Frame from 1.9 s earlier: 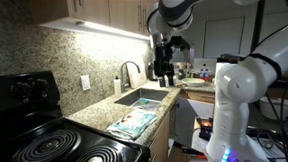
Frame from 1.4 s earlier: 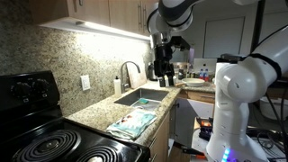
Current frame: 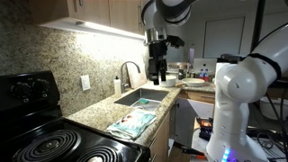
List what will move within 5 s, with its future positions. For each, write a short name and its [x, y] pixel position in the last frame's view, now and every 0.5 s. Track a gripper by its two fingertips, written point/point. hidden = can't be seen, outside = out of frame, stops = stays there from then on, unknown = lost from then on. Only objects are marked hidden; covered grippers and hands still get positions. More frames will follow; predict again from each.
gripper: [164, 81]/[157, 85] [162, 82]/[157, 86] [155, 81]/[149, 86] [146, 89]/[138, 95] [145, 91]/[137, 96] [134, 92]/[123, 100] [129, 87]/[119, 93] [132, 93]/[122, 99] [132, 96]/[121, 103] [134, 107]/[124, 114] [139, 116]/[131, 123]

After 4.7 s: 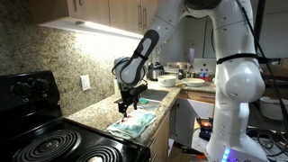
teal and white patterned towel: [133, 124] [132, 124] [132, 125] [131, 125] [131, 125] [131, 126] [131, 126] [131, 126] [130, 126] [130, 126] [126, 126]
gripper: [135, 110]/[126, 117] [140, 118]/[131, 125] [138, 122]/[133, 125] [136, 123]/[135, 124] [139, 118]/[136, 122] [142, 115]/[136, 125] [142, 118]/[134, 127] [140, 121]/[135, 127] [138, 123]/[136, 125] [137, 123]/[136, 125] [133, 123]/[131, 125]

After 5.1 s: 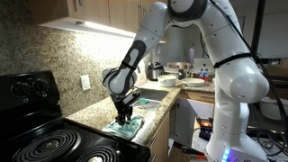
teal and white patterned towel: [124, 126] [113, 124] [104, 121] [98, 120] [94, 119] [98, 120] stops
gripper: [130, 124]/[129, 126] [117, 124]/[115, 126] [104, 122]/[102, 123] [97, 119]/[95, 120] [93, 117]/[90, 119] [104, 118]/[95, 125] [110, 120]/[99, 128] [110, 120]/[99, 128] [112, 120]/[101, 129] [107, 117]/[95, 126] [105, 116]/[93, 124]

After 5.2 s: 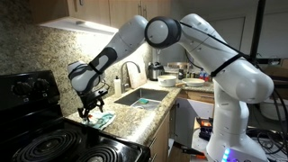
teal and white patterned towel: [99, 121] [99, 121] [99, 121] [99, 121] [99, 121] [98, 121] [96, 120] [94, 120] [92, 119] [90, 118] [89, 116]
gripper: [102, 113]/[90, 121] [100, 110]/[87, 118] [103, 113]/[91, 121] [103, 114]/[91, 122] [101, 118]/[91, 125] [100, 119]/[95, 122] [98, 121]/[97, 121] [97, 121]/[96, 122] [90, 117]/[89, 118] [89, 116]/[88, 117] [90, 110]/[89, 111]

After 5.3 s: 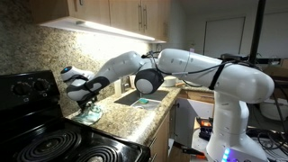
teal and white patterned towel: [88, 116] [93, 112] [97, 109] [98, 110] [97, 111] [99, 110] stops
gripper: [93, 106]/[93, 107] [99, 101]/[98, 102] [106, 98]/[105, 98] [98, 103]/[98, 103] [98, 108]/[97, 109] [103, 104]/[103, 104] [111, 101]/[111, 101] [109, 98]/[106, 103] [106, 97]/[98, 105] [104, 99]/[95, 105] [104, 97]/[94, 104]

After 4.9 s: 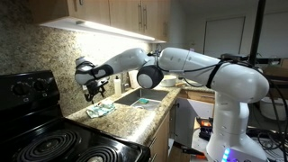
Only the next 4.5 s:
gripper: [103, 97]/[94, 103] [104, 99]/[95, 105] [108, 105]/[100, 111] [108, 107]/[104, 110] [109, 107]/[104, 110] [111, 104]/[103, 111] [109, 103]/[101, 110] [109, 103]/[100, 109] [107, 105]/[104, 108] [106, 106]/[106, 106]

